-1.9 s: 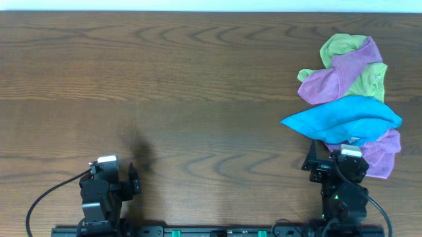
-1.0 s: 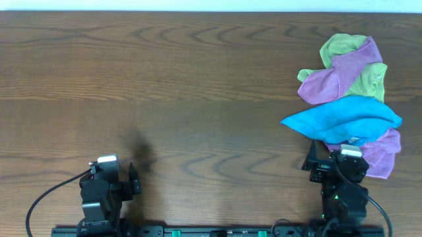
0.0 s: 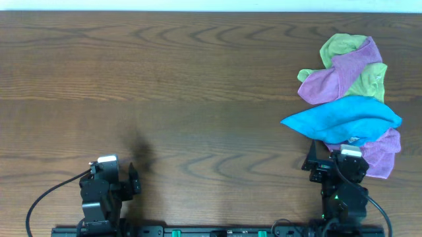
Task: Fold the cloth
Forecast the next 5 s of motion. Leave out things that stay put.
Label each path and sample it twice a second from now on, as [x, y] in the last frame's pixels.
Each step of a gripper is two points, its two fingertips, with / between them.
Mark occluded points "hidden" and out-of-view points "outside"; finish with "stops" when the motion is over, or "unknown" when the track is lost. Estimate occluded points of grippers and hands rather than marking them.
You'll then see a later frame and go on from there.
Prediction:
purple cloth: [367, 151] [367, 151] [367, 151] [367, 151] [367, 151] [366, 151] [363, 148] [339, 132] [286, 103] [264, 63] [208, 86]
robot's right gripper: [313, 141]/[351, 146] [324, 134]/[359, 145] [355, 128]/[387, 150] [355, 145]/[384, 168] [354, 158]/[386, 173] [351, 150]/[375, 161] [357, 149]/[357, 149] [376, 89]/[376, 89] [296, 57]/[296, 57] [273, 48]/[273, 48] [222, 79]/[253, 70]

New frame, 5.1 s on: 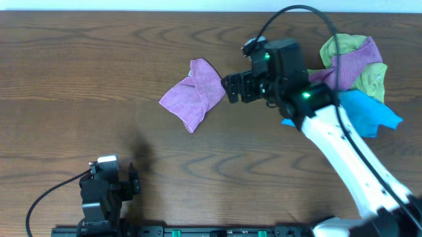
purple cloth: [194, 94] [194, 94] [194, 94] [194, 94] [194, 94] [195, 94] [196, 94] [206, 93] [221, 92] [232, 89] [241, 81]
robot's right gripper: [221, 83]/[251, 74] [194, 109]/[215, 99] [201, 108]/[214, 101] [203, 103]/[215, 97] [203, 100]/[215, 93] [205, 103]/[216, 96] [211, 99]/[212, 99] [213, 80]/[213, 80] [232, 53]/[232, 53] [212, 64]/[212, 64] [275, 29]/[275, 29]

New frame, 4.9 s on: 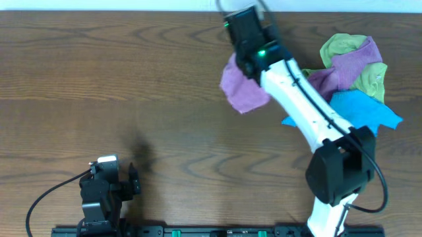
purple cloth: [246, 82] [222, 78] [204, 95] [204, 95] [204, 95] [204, 95] [204, 95] [204, 98] [207, 112] [210, 115] [210, 115]
robot's left gripper: [98, 170]/[131, 165] [98, 170]/[131, 165] [98, 170]/[131, 165] [98, 170]/[131, 165] [98, 170]/[131, 165] [97, 170]/[130, 165] [99, 169]/[132, 165] [122, 159]/[153, 163] [135, 163]/[159, 160] [137, 157]/[154, 149] [138, 163]/[155, 153]
robot's right gripper: [273, 34]/[273, 34] [169, 87]/[185, 69] [206, 82]/[224, 68] [227, 91]/[227, 91] [240, 73]/[240, 73] [241, 97]/[241, 97] [238, 108]/[238, 108] [243, 122]/[243, 122] [239, 155]/[239, 155] [240, 115]/[240, 115] [240, 107]/[240, 107]

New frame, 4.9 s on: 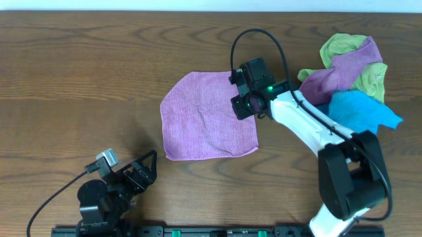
purple cloth: [210, 115] [210, 115] [210, 115] [212, 116] [224, 122] [231, 123] [238, 125] stops
robot's left gripper: [137, 163]/[154, 152] [138, 163]/[155, 153] [138, 163]/[155, 153] [138, 166]/[156, 155] [138, 166]/[155, 155] [138, 165]/[155, 153] [151, 150]/[165, 139] [177, 149]/[190, 139] [184, 132]/[197, 120] [191, 128]/[205, 115] [195, 99]/[208, 86]
robot's right gripper: [240, 106]/[240, 106] [231, 109]/[231, 109] [198, 108]/[198, 108] [201, 115]/[201, 115] [220, 121]/[220, 121] [232, 122]/[232, 122] [230, 104]/[230, 104] [270, 65]/[282, 62] [262, 65]/[281, 61] stops

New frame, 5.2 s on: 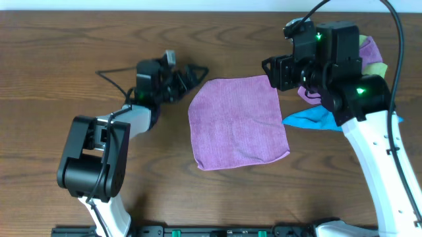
purple cloth: [238, 122] [238, 122] [238, 122] [238, 122] [238, 122] [238, 122] [237, 119] [237, 116] [236, 114] stops
robot's left gripper: [195, 77]/[208, 66] [192, 82]/[203, 71] [177, 101]/[192, 92] [178, 115]/[193, 105] [189, 116]/[203, 106] [187, 118]/[201, 107] [191, 114]/[204, 102] [200, 105]/[208, 89] [204, 80]/[211, 65] [188, 78]/[196, 69] [187, 89]/[195, 79]
robot's right gripper: [263, 64]/[283, 59] [263, 64]/[283, 59] [263, 66]/[282, 61] [262, 67]/[282, 62] [259, 71]/[284, 65] [255, 74]/[288, 66] [255, 74]/[288, 66] [255, 74]/[288, 66] [255, 76]/[288, 67] [256, 83]/[289, 75] [256, 82]/[289, 75]

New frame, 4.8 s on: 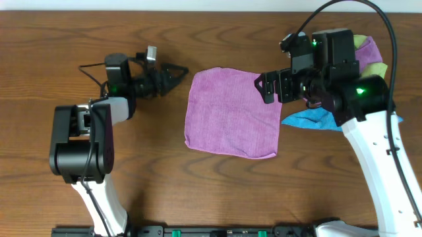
robot's left gripper: [182, 80]/[189, 71] [183, 95]/[194, 85] [186, 91]/[198, 81] [198, 82]/[208, 71] [206, 66]/[215, 54] [203, 51]/[209, 41] [189, 14]/[198, 13] [172, 45]/[193, 41] [183, 67]/[212, 73] [200, 99]/[208, 101] [206, 94]/[206, 95]
robot's right gripper: [256, 83]/[289, 75] [256, 82]/[289, 74] [256, 81]/[289, 74] [254, 83]/[287, 75] [252, 84]/[285, 76] [252, 85]/[285, 76] [259, 85]/[294, 77] [260, 85]/[295, 77] [272, 85]/[307, 79] [280, 114]/[280, 113] [267, 111]/[267, 111]

